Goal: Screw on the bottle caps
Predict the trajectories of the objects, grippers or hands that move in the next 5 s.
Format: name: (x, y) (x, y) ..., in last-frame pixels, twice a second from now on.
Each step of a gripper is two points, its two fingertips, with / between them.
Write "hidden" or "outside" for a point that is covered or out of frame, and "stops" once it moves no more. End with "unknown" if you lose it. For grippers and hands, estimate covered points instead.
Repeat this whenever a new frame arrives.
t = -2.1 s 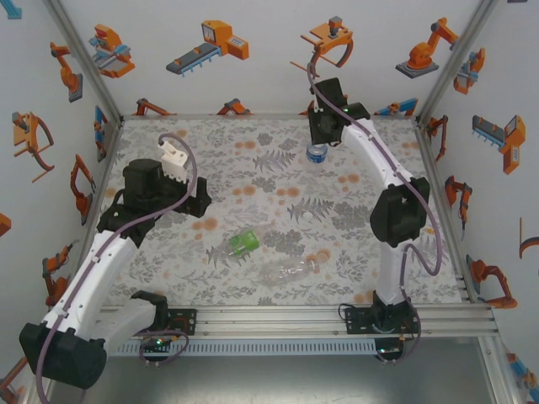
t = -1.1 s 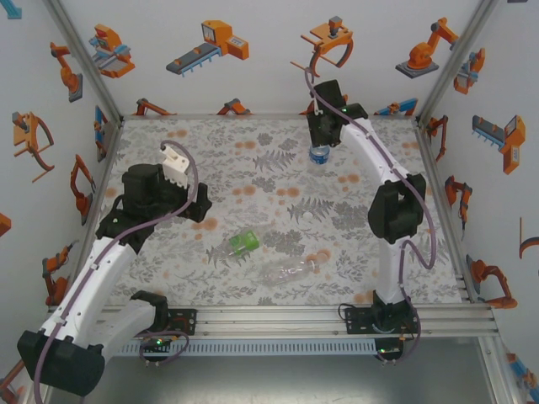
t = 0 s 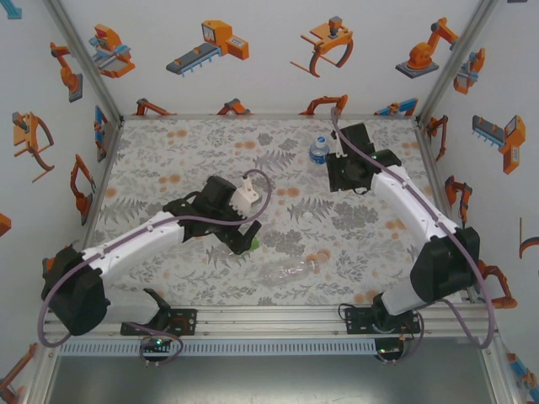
clear bottle with green label: (243, 242) (243, 242) (243, 242) (243, 240) (240, 219) (235, 200) (232, 200) stops
clear unlabelled bottle: (289, 270) (289, 270) (289, 270) (289, 270) (289, 270) (288, 268) (285, 263) (283, 259) stops
robot's left gripper: (238, 215)/(258, 235) (249, 226)/(265, 244) (250, 231)/(263, 246) (252, 232)/(261, 242) (246, 217)/(256, 226) (234, 186)/(244, 195) (225, 194)/(236, 203) stops
robot's right gripper: (330, 173)/(344, 171) (345, 185)/(359, 183) (350, 186)/(364, 185) (348, 188)/(362, 187) (317, 222)/(327, 219) (291, 270)/(302, 264) (284, 263)/(298, 259) (274, 251)/(289, 246) (299, 230)/(315, 229) (318, 248)/(334, 248) (315, 247)/(329, 247)

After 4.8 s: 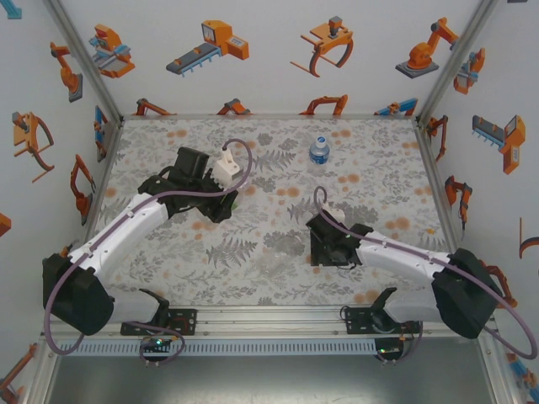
robot's right gripper: (315, 248)/(331, 249) (316, 245)/(327, 245) (324, 235)/(333, 235) (325, 208)/(334, 209) (325, 208)/(337, 209) (325, 202)/(337, 204) (324, 204)/(335, 205) (324, 205)/(335, 206) (324, 209)/(335, 210) (323, 210)/(328, 211) (333, 215)/(340, 220)

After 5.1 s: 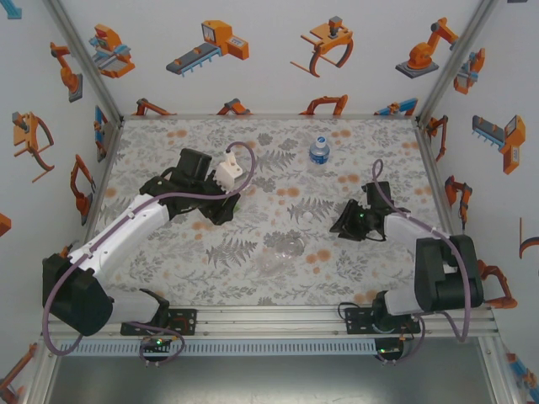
clear bottle with green label: (230, 203) (231, 204) (231, 204) (231, 205) (231, 206) (231, 208) (231, 209) (233, 212) (238, 218) (240, 224) (240, 226)
translucent bottle cap: (326, 229) (326, 229) (326, 229) (326, 229) (326, 229) hidden hidden hidden (287, 223) (276, 226) (267, 225)
robot's left gripper: (230, 195)/(240, 206) (231, 195)/(240, 206) (232, 197)/(241, 208) (232, 197)/(241, 208) (232, 197)/(242, 209) (233, 198)/(242, 210) (232, 198)/(240, 211) (240, 195)/(246, 211) (246, 209)/(246, 227) (246, 218)/(245, 236) (246, 219)/(245, 237)
robot's right gripper: (337, 218)/(345, 224) (336, 213)/(347, 216) (325, 214)/(337, 214) (324, 215)/(334, 214) (324, 217)/(334, 217) (325, 209)/(335, 208) (316, 188)/(325, 186) (299, 196)/(306, 189) (284, 219)/(287, 207) (269, 229)/(270, 216) (260, 228)/(261, 215)

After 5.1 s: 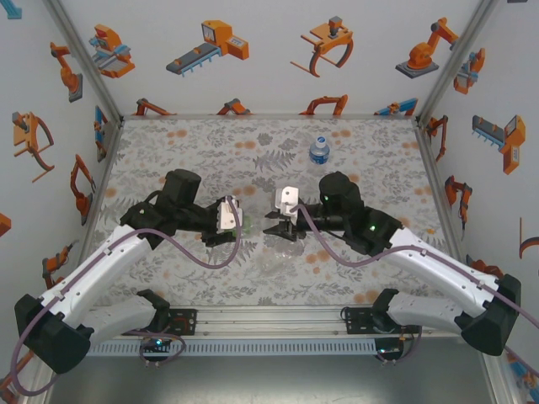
robot's right gripper: (259, 226)/(260, 213) (258, 229)/(258, 216) (257, 235)/(254, 222) (254, 222)/(258, 212) (261, 211)/(266, 217) (264, 198)/(275, 193) (265, 231)/(263, 211) (260, 234)/(258, 216) (257, 221)/(260, 211) (269, 200)/(275, 205) (271, 192)/(281, 188)

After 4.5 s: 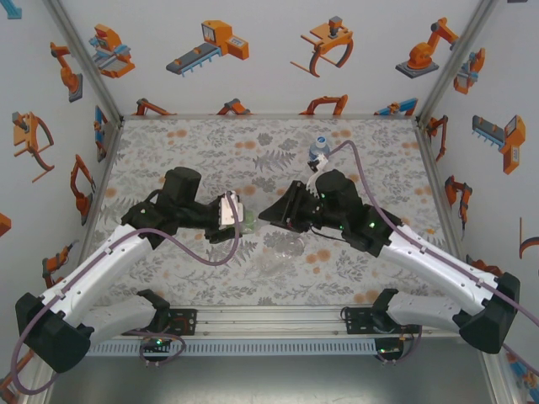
clear bottle with green label: (244, 221) (245, 224) (246, 226) (245, 226) (244, 226) (254, 214) (264, 200) (289, 178) (296, 166) stops
robot's left gripper: (249, 214)/(249, 233) (249, 216)/(249, 234) (250, 219)/(249, 237) (250, 219)/(249, 237) (248, 219)/(248, 237) (247, 219)/(247, 237) (246, 198)/(250, 232) (223, 183)/(240, 213) (201, 184)/(225, 200) (207, 192)/(230, 206) (219, 195)/(241, 209)
robot's right gripper: (268, 200)/(275, 204) (271, 192)/(281, 188) (264, 229)/(264, 211) (259, 231)/(259, 215) (258, 217)/(262, 207) (266, 205)/(272, 208) (276, 182)/(283, 185) (299, 149)/(308, 149) (295, 135)/(304, 134) (293, 135)/(302, 133) (290, 133)/(304, 130)

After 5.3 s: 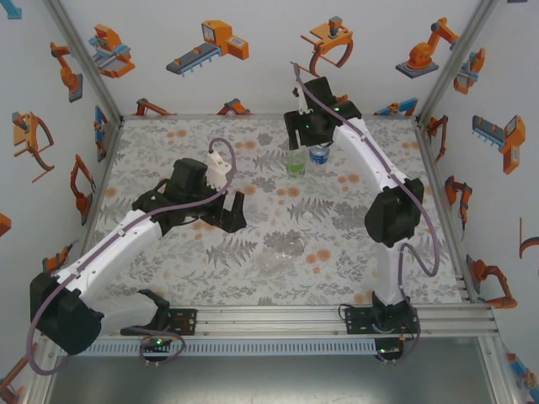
clear unlabelled bottle: (280, 257) (280, 257) (280, 257) (280, 256) (276, 250) (262, 232) (245, 224) (239, 223) stops
robot's left gripper: (226, 198)/(249, 209) (254, 221)/(277, 234) (274, 241)/(295, 256) (277, 247)/(293, 259) (278, 246)/(290, 255) (258, 224)/(271, 232) (249, 216)/(256, 230) (244, 217)/(246, 234) (244, 214)/(247, 231) (243, 212)/(246, 229) (242, 209)/(246, 226)
robot's right gripper: (290, 133)/(309, 129) (308, 162)/(331, 159) (319, 188)/(350, 185) (324, 195)/(353, 192) (325, 195)/(350, 193) (313, 203)/(334, 201) (301, 210)/(320, 209) (299, 207)/(314, 205) (298, 206)/(310, 205) (297, 208)/(306, 207) (280, 238)/(289, 236)

